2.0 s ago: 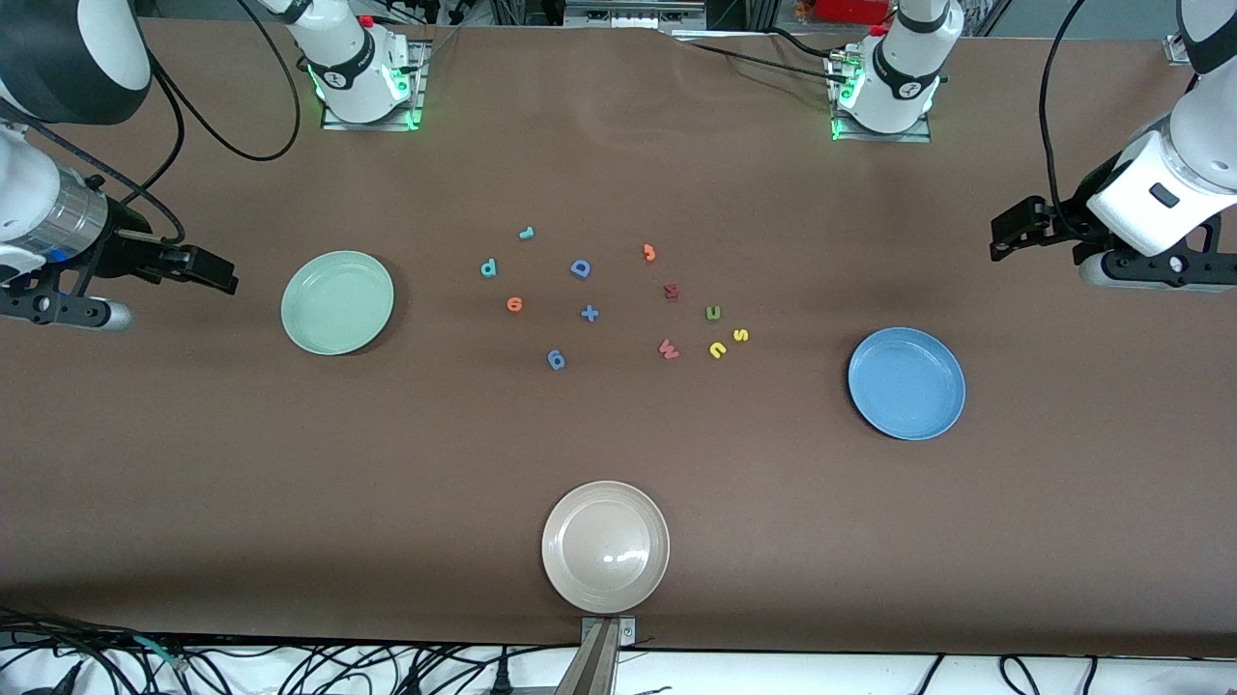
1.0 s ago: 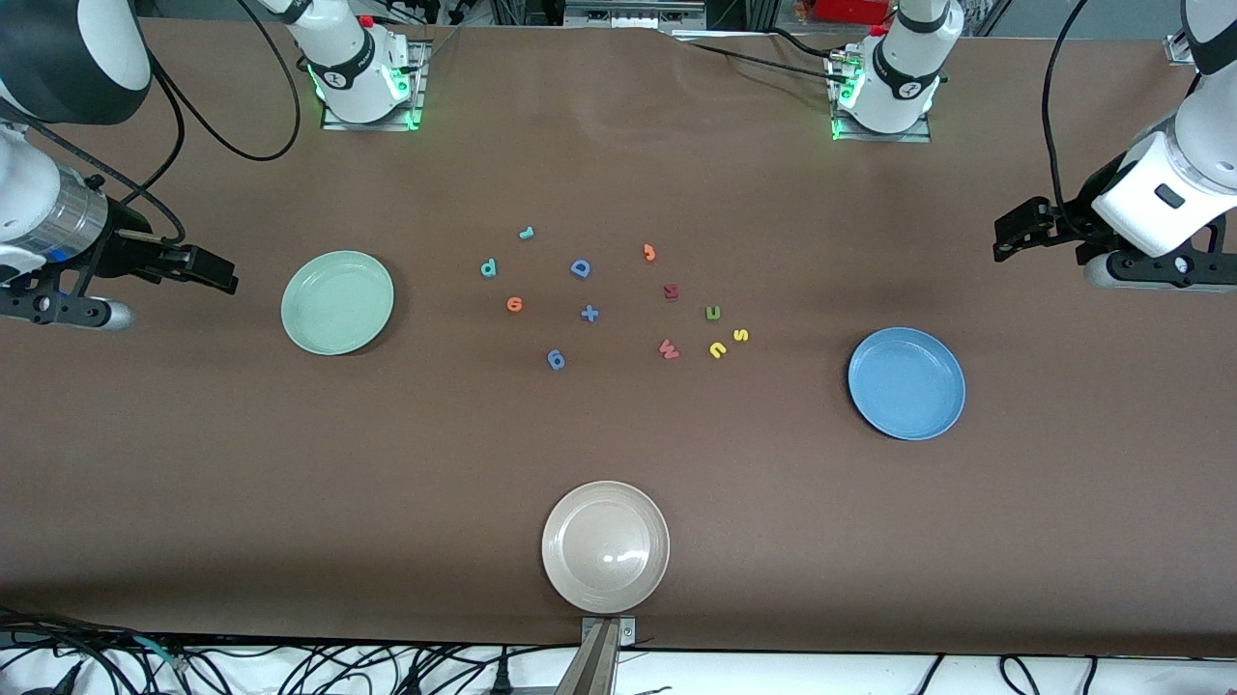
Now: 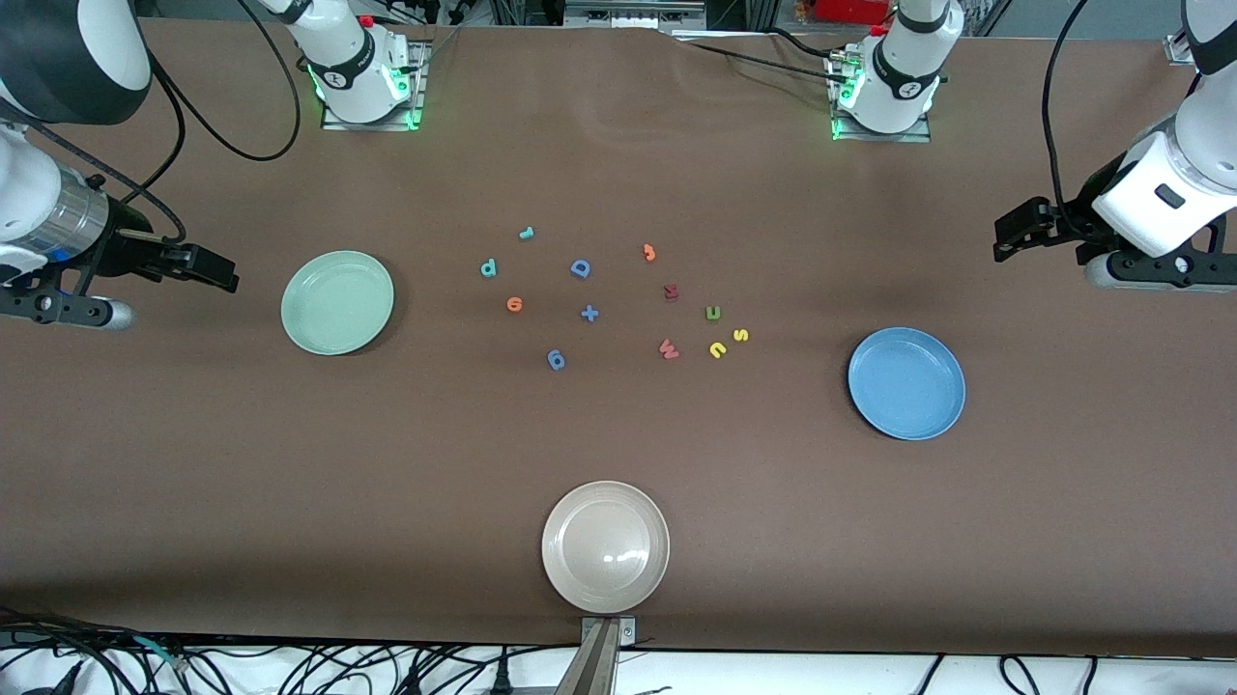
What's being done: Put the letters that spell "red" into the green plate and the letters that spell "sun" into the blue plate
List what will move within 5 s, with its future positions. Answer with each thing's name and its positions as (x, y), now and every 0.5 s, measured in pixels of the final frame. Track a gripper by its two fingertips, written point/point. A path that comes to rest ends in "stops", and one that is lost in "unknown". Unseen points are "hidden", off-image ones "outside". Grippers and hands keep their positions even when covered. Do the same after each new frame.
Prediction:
robot's left gripper: (999, 253)/(1074, 256) (989, 260)/(1063, 264) (911, 294)/(980, 305) (786, 334)/(845, 343) (745, 333)/(798, 336) (729, 333)/(777, 334) (722, 331)/(769, 331) (722, 334)/(763, 334) (733, 336)/(748, 336) (769, 337)/(784, 337) (874, 370)/(891, 373)
robot's right gripper: (166, 276)/(233, 285) (166, 275)/(234, 284) (167, 275)/(234, 284) (167, 274)/(234, 284) (173, 268)/(240, 278) (254, 282)/(319, 293) (368, 288)/(424, 309) (436, 279)/(484, 300) (458, 268)/(503, 282) (454, 265)/(501, 263) (463, 267)/(504, 265)

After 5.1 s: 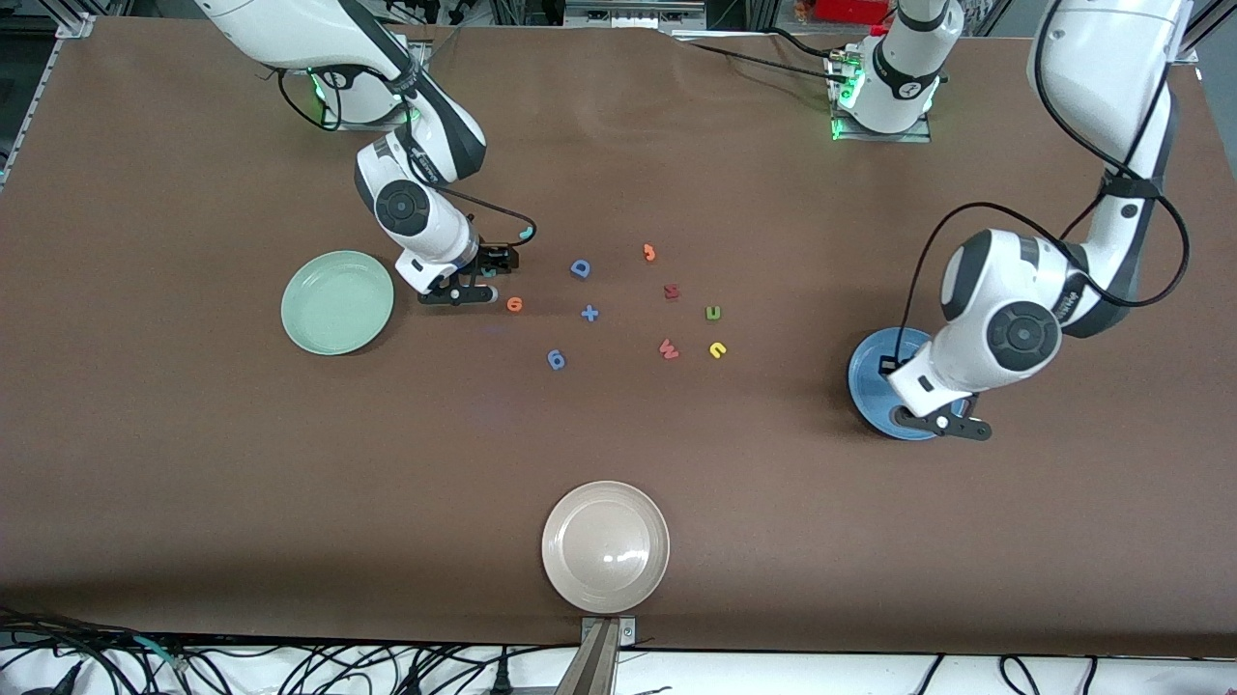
teal letter d: (489, 268) hidden hidden hidden hidden hidden hidden hidden hidden (344, 278) (344, 278)
yellow letter u: (717, 349) (717, 349) (717, 349) hidden hidden hidden hidden hidden hidden (866, 386) hidden
robot's left gripper: (897, 379)/(914, 383) (872, 378)/(917, 388) (803, 368)/(856, 372) (729, 363)/(777, 349) (691, 362)/(731, 340) (696, 363)/(727, 344) (707, 357)/(718, 350) (745, 361)/(758, 355) (835, 379)/(850, 378) (877, 385)/(905, 387) (856, 381)/(911, 386)
robot's right gripper: (467, 269)/(508, 267) (479, 270)/(500, 269) (482, 270)/(499, 270) (483, 270)/(497, 270) (440, 273)/(454, 274) (343, 282)/(358, 283) (327, 278)/(342, 279) (329, 275)/(346, 276) (318, 276)/(363, 281) (407, 249)/(453, 262) (467, 224)/(508, 247)

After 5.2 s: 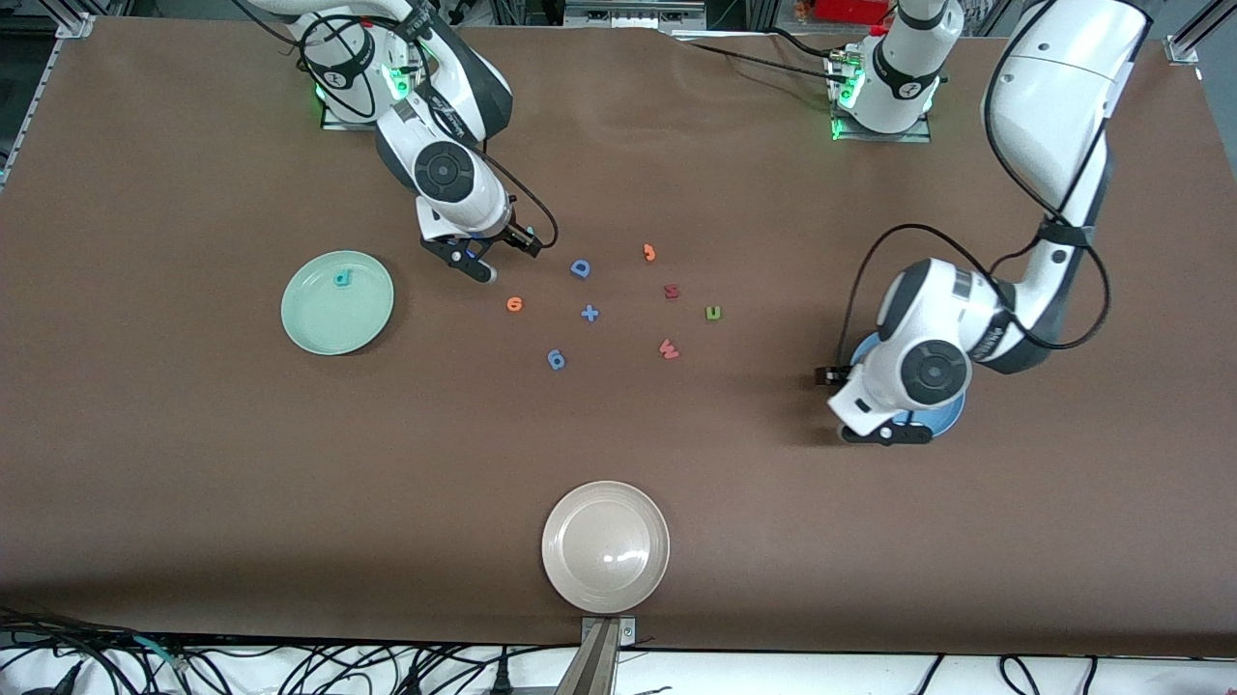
robot's left gripper: (830, 376)/(884, 376) (739, 338)/(790, 333) (695, 316)/(741, 314) (688, 310)/(731, 308) (703, 310)/(719, 309) (740, 308)/(758, 307) (872, 344)/(892, 346) (911, 365)/(931, 369) (901, 365)/(952, 374) (898, 364)/(951, 374) (906, 370)/(963, 380)
robot's right gripper: (488, 222)/(527, 246) (502, 219)/(537, 246) (508, 219)/(538, 245) (517, 224)/(537, 242) (516, 223)/(537, 241) (523, 228)/(536, 240) (529, 232)/(533, 235) (507, 229)/(511, 233) (426, 256)/(432, 259) (345, 284)/(350, 286) (362, 294)/(368, 296)

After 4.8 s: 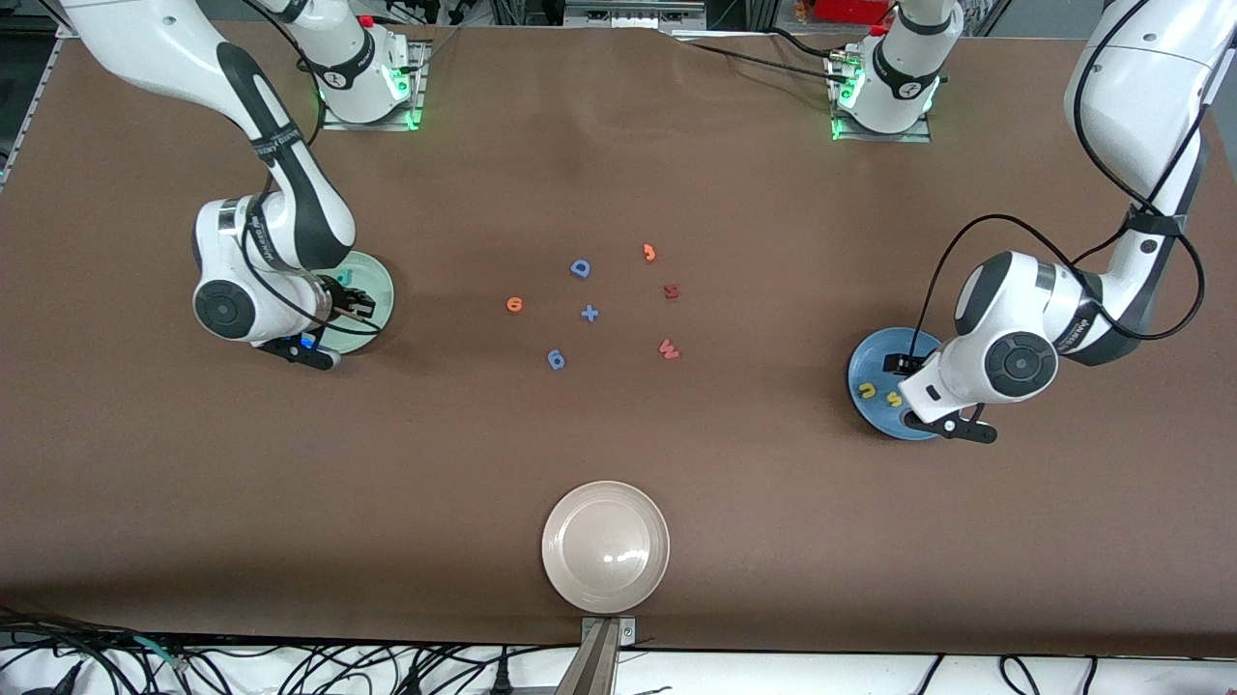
orange letter e: (514, 303) (514, 303) (514, 303) (514, 303) (514, 303) hidden hidden hidden hidden hidden (456, 301)
robot's left gripper: (898, 367)/(952, 377) (921, 362)/(985, 372) (961, 322)/(1040, 333) (1010, 315)/(1086, 318) (1009, 270)/(1090, 275) (1013, 241)/(1093, 249) (1002, 239)/(1082, 249) stops
robot's right gripper: (356, 294)/(361, 296) (365, 289)/(370, 291) (356, 287)/(379, 295) (359, 285)/(405, 303) (428, 279)/(472, 303) (481, 288)/(520, 314) (493, 286)/(531, 312) (505, 293)/(528, 309) (512, 298)/(524, 306) (500, 295)/(512, 304) (404, 291)/(419, 299)

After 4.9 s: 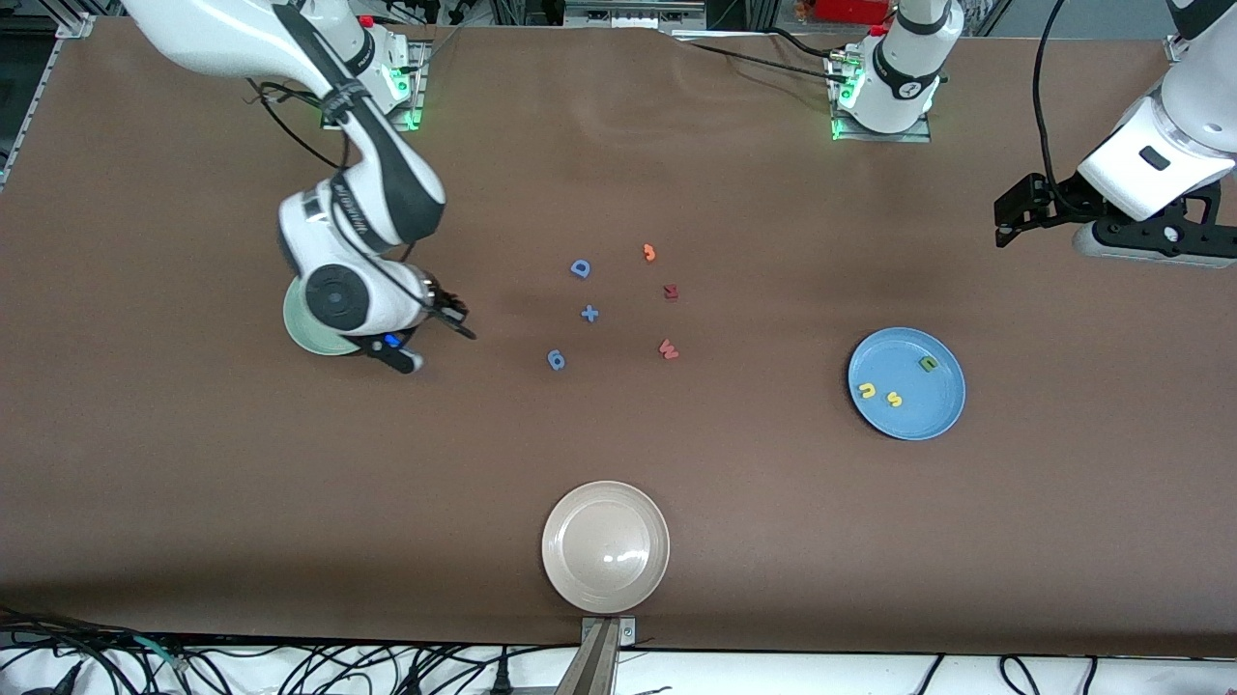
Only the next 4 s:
orange letter e: (456, 301) hidden hidden hidden hidden (325, 319) stops
robot's right gripper: (438, 290)/(452, 298) (322, 301)/(338, 306) (311, 314)/(326, 316) (315, 311)/(330, 312) (294, 307)/(325, 311) (233, 291)/(289, 298) (152, 285)/(217, 293) stops

